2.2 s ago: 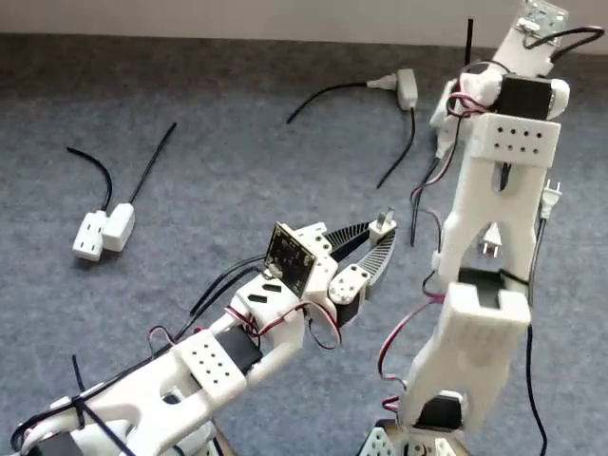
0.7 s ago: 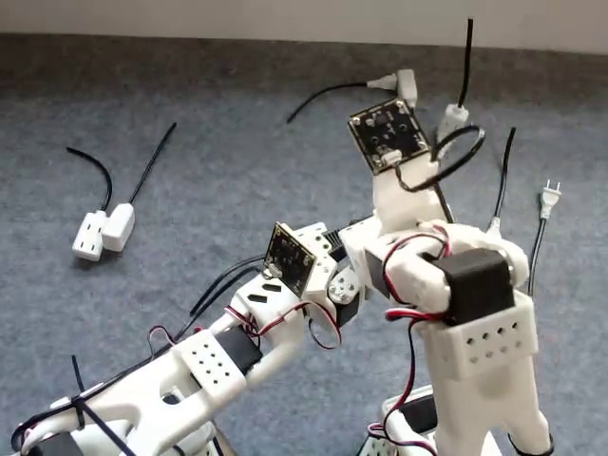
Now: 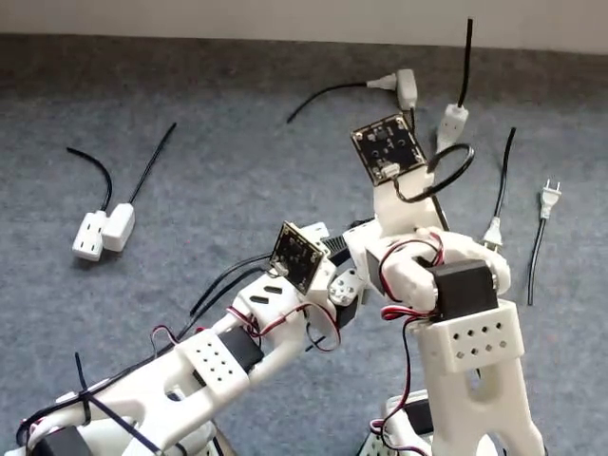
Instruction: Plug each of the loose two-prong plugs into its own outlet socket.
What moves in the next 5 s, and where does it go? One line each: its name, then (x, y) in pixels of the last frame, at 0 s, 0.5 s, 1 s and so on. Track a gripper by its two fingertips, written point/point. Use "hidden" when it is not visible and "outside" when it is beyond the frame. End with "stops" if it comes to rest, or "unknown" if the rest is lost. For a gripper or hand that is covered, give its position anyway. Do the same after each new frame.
white two-prong plug: hidden (380, 253) (380, 253) (380, 252) (380, 249) (377, 232) (359, 211) (349, 198) hidden (318, 229) (317, 230)
left gripper: (378, 231)/(397, 240) (379, 242)/(392, 259) (379, 243)/(391, 260) (379, 243)/(391, 260) (379, 239)/(391, 256) (373, 224)/(388, 238) (351, 205)/(369, 218) (330, 197)/(351, 206) (314, 213)/(335, 219) (308, 225)/(329, 230) (307, 229)/(328, 233)
right gripper: (388, 235)/(416, 225) (397, 239)/(425, 237) (397, 241)/(419, 239) (397, 241)/(419, 239) (398, 239)/(422, 237) (409, 233)/(439, 231) (442, 255)/(473, 261) (457, 275)/(488, 287) (446, 284)/(475, 297) stops

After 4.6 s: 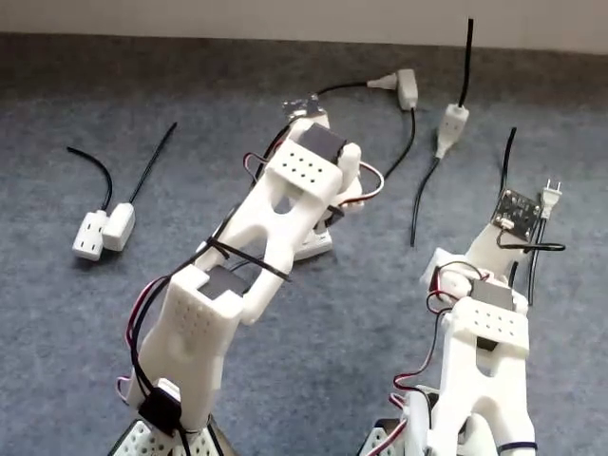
left gripper: (307, 227)/(328, 232) (307, 229)/(328, 234) (306, 231)/(327, 236) (308, 226)/(331, 229) (316, 190)/(349, 186) (325, 154)/(368, 143) (201, 66)/(251, 46) (114, 180)/(158, 160) (134, 231)/(172, 213) (145, 244)/(181, 226) (150, 245)/(186, 228)
right gripper: (445, 284)/(474, 297) (445, 284)/(474, 297) (445, 284)/(474, 297) (445, 284)/(474, 297) (445, 284)/(474, 297) (445, 284)/(474, 297) (419, 266)/(452, 268) (404, 195)/(442, 192) (378, 196)/(397, 171) (345, 226)/(353, 195) (318, 250)/(319, 218)

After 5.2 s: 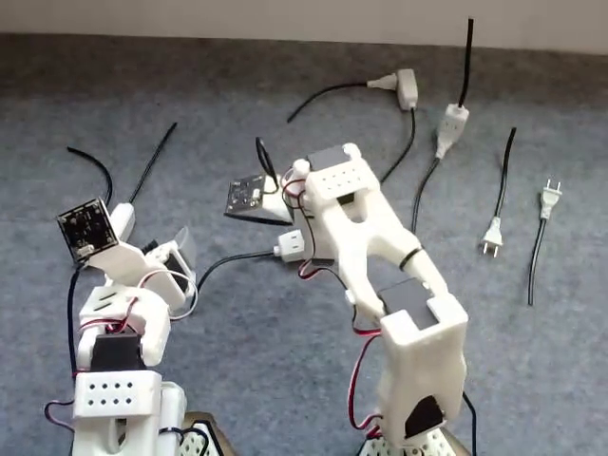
white two-prong plug: hidden hidden hidden (278, 199) hidden hidden hidden hidden hidden (239, 168) (315, 127)
white outlet socket: (300, 243) (283, 228) (270, 215) (271, 215) (260, 221) (245, 231) (269, 217) hidden hidden hidden hidden
right gripper: (310, 256)/(309, 223) (293, 240)/(291, 209) (289, 223)/(291, 195) (304, 217)/(320, 192) (266, 232)/(282, 205) (242, 235)/(265, 213) (247, 219)/(281, 210) (252, 209)/(287, 207) (252, 205)/(284, 206) (253, 189)/(276, 192) (327, 143)/(349, 148)

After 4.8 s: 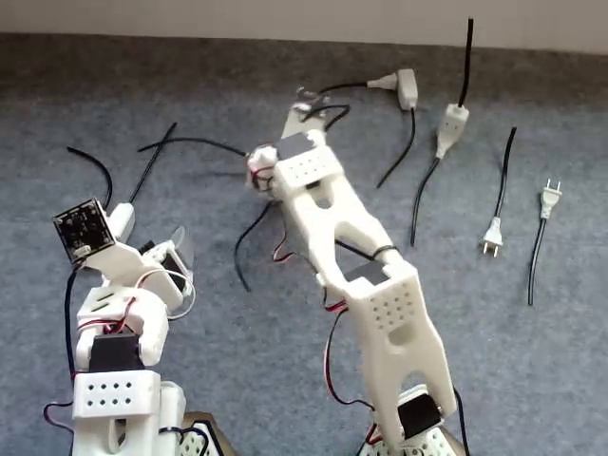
white two-prong plug: (258, 159) (399, 81) (393, 73) (367, 101) hidden hidden hidden (356, 112) stops
right gripper: (271, 173)/(293, 178) (411, 97)/(433, 103) (408, 85)/(429, 87) (378, 108)/(404, 110) (345, 127)/(376, 128) (364, 109)/(407, 109) (418, 67)/(479, 70) (472, 25)/(552, 31) (546, 117)/(596, 131) (538, 178)/(574, 190) (525, 202)/(561, 211)

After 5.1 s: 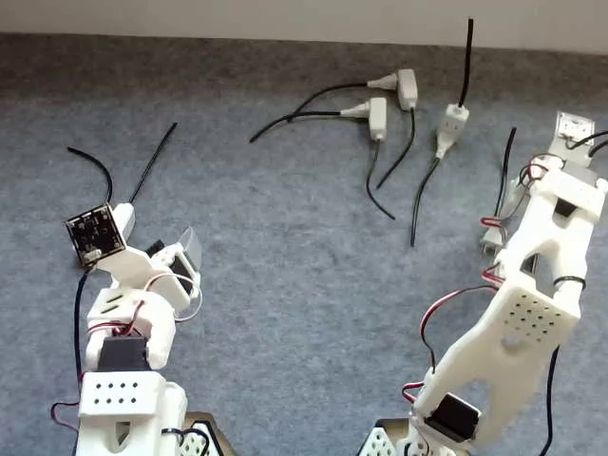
white two-prong plug: (492, 236) (492, 236) (492, 235) (491, 233) (493, 232) (495, 231) (469, 211) hidden hidden hidden hidden
left gripper: (158, 242)/(191, 227) (158, 242)/(191, 227) (158, 242)/(191, 227) (158, 242)/(191, 227) (158, 242)/(191, 227) (158, 242)/(191, 227) (158, 242)/(191, 227) (158, 242)/(191, 227) (150, 243)/(183, 228) (130, 236)/(165, 227) (109, 229)/(147, 225)
right gripper: (523, 206)/(560, 214) (534, 213)/(568, 221) (526, 208)/(557, 212) (506, 193)/(536, 194) (499, 202)/(523, 201) (504, 202)/(524, 201) (466, 172)/(486, 170) (391, 172)/(411, 165) (270, 242)/(284, 226) (284, 239)/(303, 220) (298, 236)/(323, 214)

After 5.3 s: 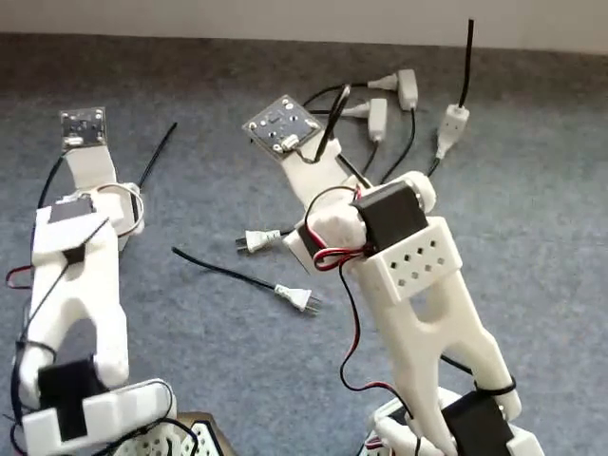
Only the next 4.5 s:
white outlet socket: (119, 226) (119, 226) hidden hidden hidden hidden (363, 267) stops
left gripper: (97, 225)/(136, 224) (101, 230)/(145, 235) (114, 215)/(151, 219) (128, 199)/(157, 203) (290, 214)/(312, 230) (351, 256)/(370, 279) (347, 246)/(372, 270) (323, 219)/(355, 245) (282, 210)/(317, 235) (259, 223)/(288, 254)
right gripper: (306, 235)/(334, 210) (304, 244)/(331, 219) (325, 232)/(357, 210) (347, 219)/(384, 202) (489, 223)/(533, 223) (556, 260)/(597, 275) (555, 262)/(596, 276) (552, 264)/(593, 278) (549, 265)/(590, 279) (538, 267)/(579, 277)

